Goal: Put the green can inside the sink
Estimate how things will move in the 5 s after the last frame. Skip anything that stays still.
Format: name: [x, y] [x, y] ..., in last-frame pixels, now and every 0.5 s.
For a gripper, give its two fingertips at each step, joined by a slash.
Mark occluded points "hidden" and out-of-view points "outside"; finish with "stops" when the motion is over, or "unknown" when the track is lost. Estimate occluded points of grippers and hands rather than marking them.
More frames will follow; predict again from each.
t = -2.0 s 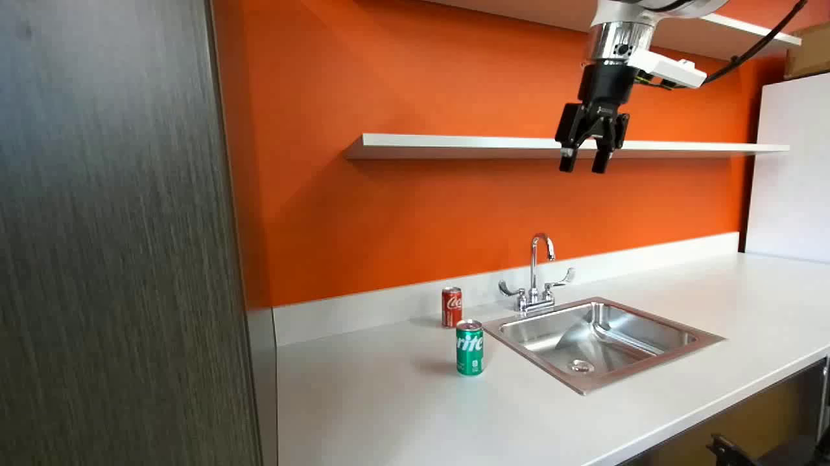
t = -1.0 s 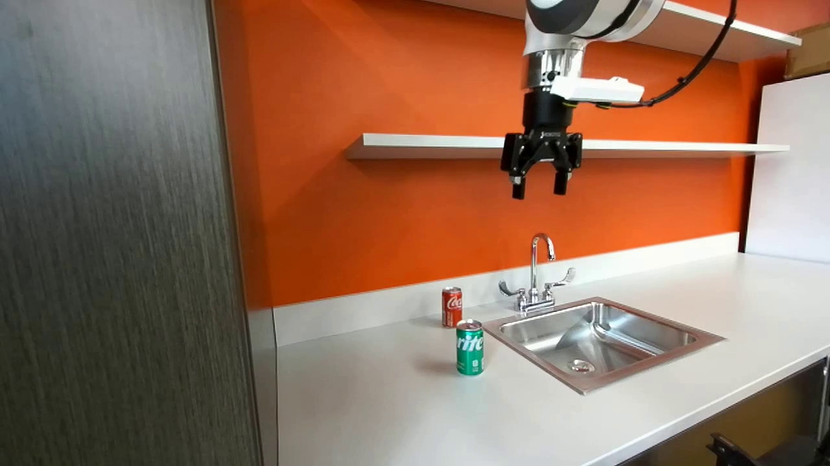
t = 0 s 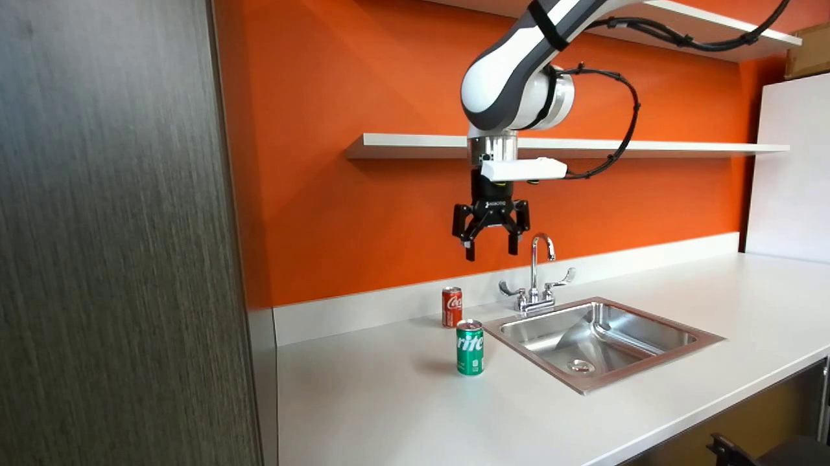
gripper: [511, 253]/[474, 259] [497, 282]/[460, 290] [488, 301]/[452, 309] [487, 312]/[450, 318] [486, 318]/[450, 324] [485, 324]/[449, 331] [486, 331]/[449, 338] [487, 333]/[450, 340] [488, 334]/[451, 341] [482, 339]/[457, 344] [481, 335]/[457, 339]

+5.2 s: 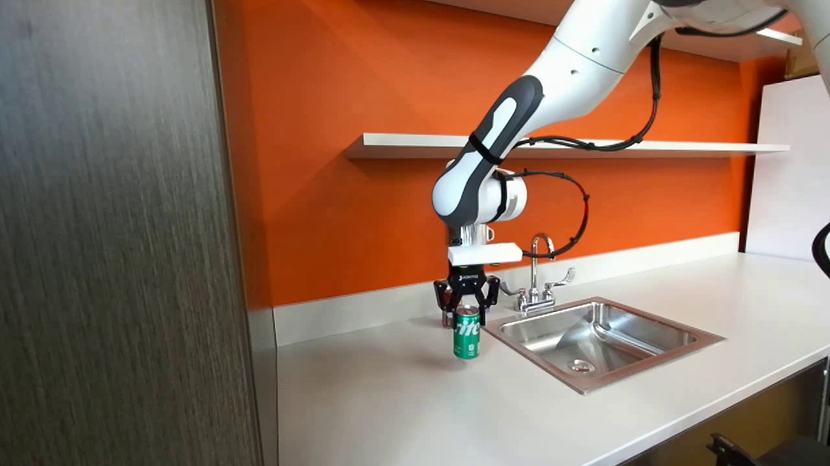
green Sprite can: [467, 331] [495, 322] [522, 312] [547, 310] [559, 326] [561, 344] [562, 353] [563, 363] stops
gripper: [480, 325]/[456, 329] [485, 303]/[461, 305] [525, 300]/[501, 301] [566, 303]/[540, 301] [575, 323]/[549, 320] [576, 344]/[550, 340] [576, 361]/[550, 356] [577, 365]/[552, 361] [580, 363]/[548, 357] [581, 348]/[544, 341] [580, 326]/[543, 320]

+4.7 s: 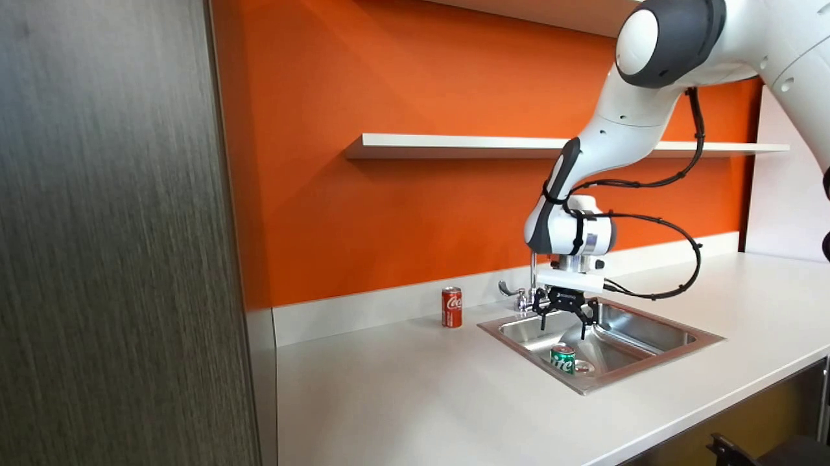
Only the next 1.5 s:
gripper: [582, 338]/[545, 331] [576, 316]/[541, 313] [572, 310]/[538, 313] [586, 311]/[555, 319]

